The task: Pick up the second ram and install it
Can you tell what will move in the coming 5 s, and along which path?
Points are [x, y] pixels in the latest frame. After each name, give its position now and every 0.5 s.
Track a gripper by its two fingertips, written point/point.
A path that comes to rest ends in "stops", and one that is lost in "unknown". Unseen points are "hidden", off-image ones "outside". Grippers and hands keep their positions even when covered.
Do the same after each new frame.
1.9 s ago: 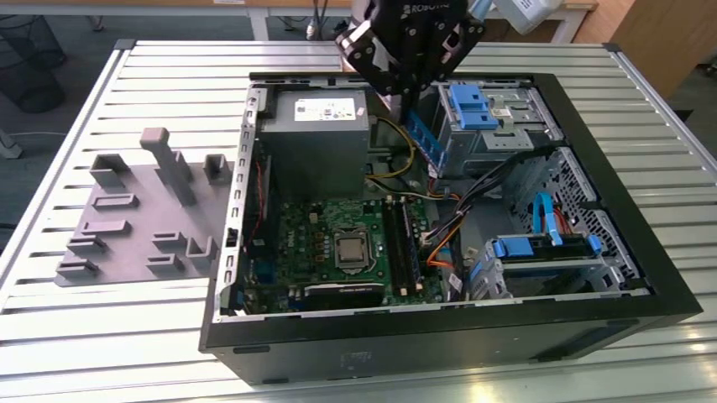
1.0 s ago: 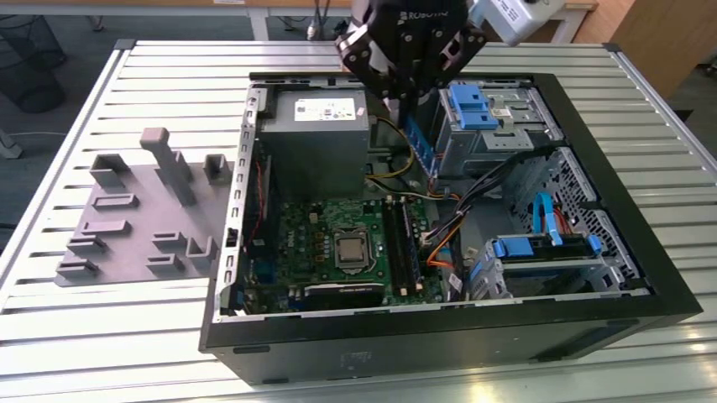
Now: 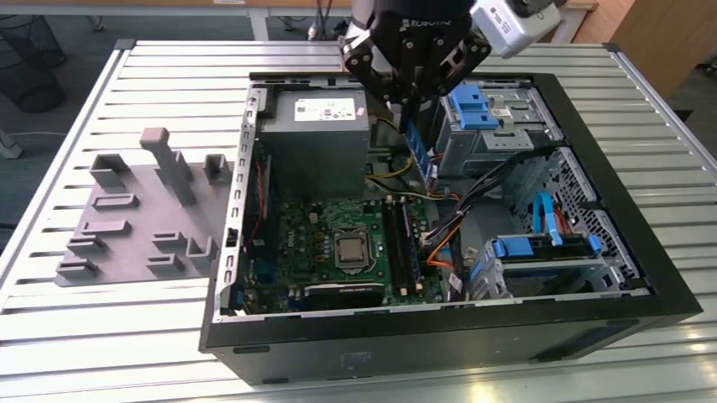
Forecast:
blue RAM stick: [409, 135] [410, 140] [410, 145] [410, 150] [410, 151] [410, 153] [410, 158] [409, 165] [407, 170] [406, 176] [404, 181]
gripper: [407, 133]/[403, 134] [407, 139]/[403, 139] [407, 145]/[403, 145] [407, 150]/[404, 150] [407, 150]/[403, 150] [407, 150]/[404, 151] [406, 155]/[403, 156] [405, 160]/[401, 160] [404, 165]/[400, 165] [402, 169]/[399, 169] [401, 174]/[397, 174]

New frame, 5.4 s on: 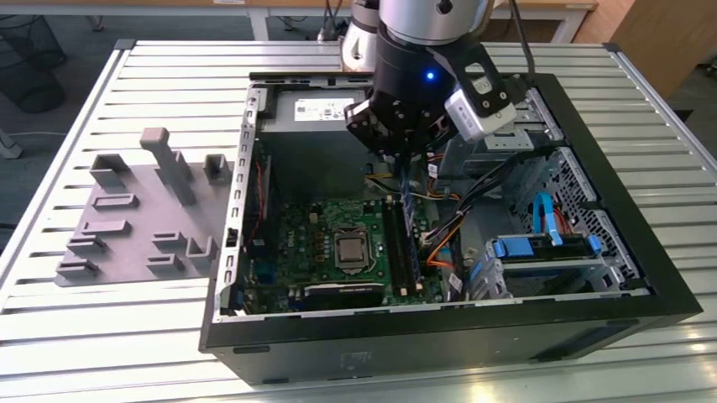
blue RAM stick: [403, 186] [403, 187] [403, 188] [403, 190] [403, 193] [401, 197] [400, 202] [400, 205] [400, 207] stops
gripper: [400, 177]/[396, 177] [400, 178]/[396, 179] [399, 179]/[396, 179] [399, 181]/[396, 182] [399, 185]/[396, 185] [398, 190]/[394, 190] [397, 194]/[394, 194] [396, 197]/[393, 197] [396, 197]/[393, 197] [396, 200]/[393, 200] [396, 204]/[392, 205]

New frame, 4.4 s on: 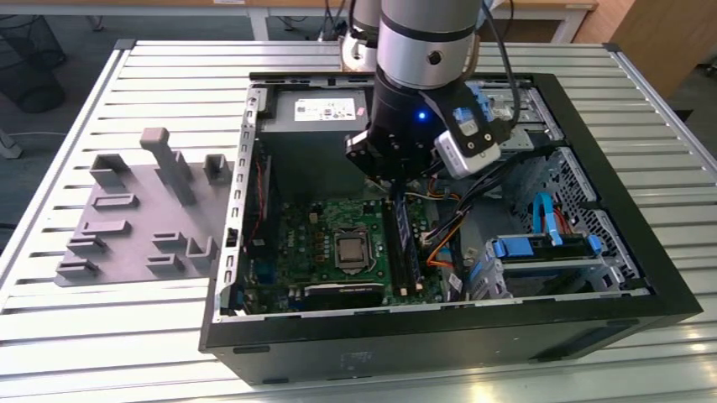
blue RAM stick: [400, 208] [400, 212] [400, 216] [400, 219] [400, 223] [400, 227] [400, 230] [400, 231] [401, 233] [401, 236] [401, 240]
gripper: [396, 199]/[393, 200] [396, 204]/[392, 204] [396, 208]/[393, 208] [396, 211]/[393, 212] [396, 215]/[393, 215] [396, 219]/[393, 219] [396, 221]/[393, 221] [396, 221]/[393, 221] [396, 222]/[393, 223] [397, 226]/[394, 226] [396, 229]/[393, 229]

